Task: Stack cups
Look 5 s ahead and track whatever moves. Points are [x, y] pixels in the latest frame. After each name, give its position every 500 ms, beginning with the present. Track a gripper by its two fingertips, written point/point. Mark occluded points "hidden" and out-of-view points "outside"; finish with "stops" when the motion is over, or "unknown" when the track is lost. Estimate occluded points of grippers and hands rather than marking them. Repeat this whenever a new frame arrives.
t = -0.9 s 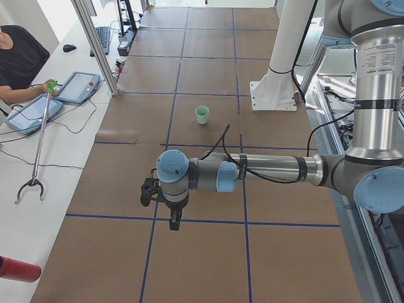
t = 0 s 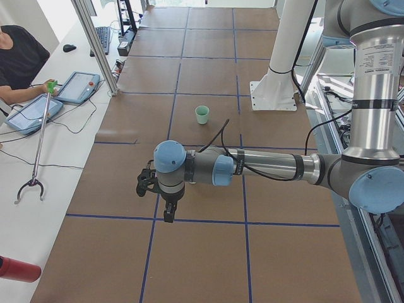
light green cup: hidden [193, 174] [193, 174] [193, 174] [193, 174] [193, 174] [193, 168] [193, 154] [194, 138] [196, 115] [197, 103]
black robot gripper: [169, 222]/[171, 213] [169, 208]/[172, 200] [174, 201]/[176, 193] [181, 197]/[182, 189] [187, 193]/[189, 185] [190, 189]/[191, 183] [192, 180]/[193, 176] [195, 165]/[195, 161] [197, 147]/[197, 144] [200, 122]/[199, 119] [202, 109]/[201, 106]

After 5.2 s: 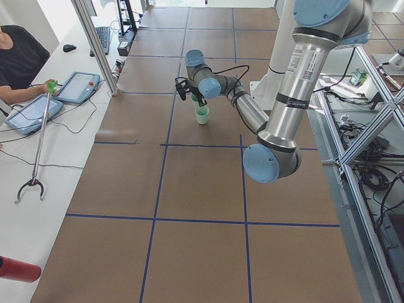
light green cup: [198, 100] [199, 102] [200, 104] [201, 107] [202, 112] stops
black robot gripper: [203, 106]/[202, 104] [203, 107]/[202, 105] [204, 108]/[203, 106] [204, 110]/[204, 106] [200, 117]/[201, 111] [181, 145]/[183, 139] [162, 173]/[165, 166] [159, 198]/[162, 190] [168, 219]/[170, 210] [171, 226]/[173, 217] [172, 227]/[174, 218]

